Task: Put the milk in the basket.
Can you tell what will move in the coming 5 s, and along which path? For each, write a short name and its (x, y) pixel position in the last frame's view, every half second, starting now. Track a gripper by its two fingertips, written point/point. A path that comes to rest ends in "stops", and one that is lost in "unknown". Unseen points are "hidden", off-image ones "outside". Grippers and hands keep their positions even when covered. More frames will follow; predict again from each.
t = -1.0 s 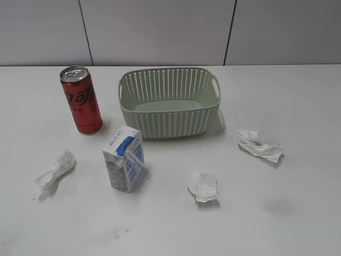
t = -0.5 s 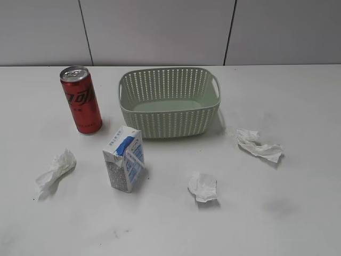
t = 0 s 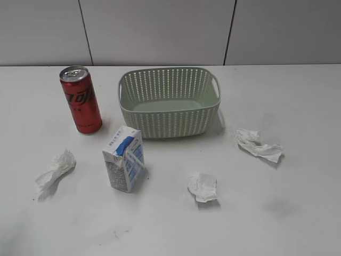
blue and white milk carton: (124, 159) (124, 159) (124, 159) (124, 159) (122, 158) (124, 147) (134, 127) (145, 108) (152, 96) stops
robot's left gripper: outside (8, 54)/(43, 59) (101, 130)/(130, 143) (115, 147)/(141, 160) (118, 160)/(135, 169) (126, 121)/(140, 128) (149, 45)/(164, 50) (145, 90)/(158, 94) (145, 86)/(168, 92) (109, 8)/(140, 19) outside/(31, 3)

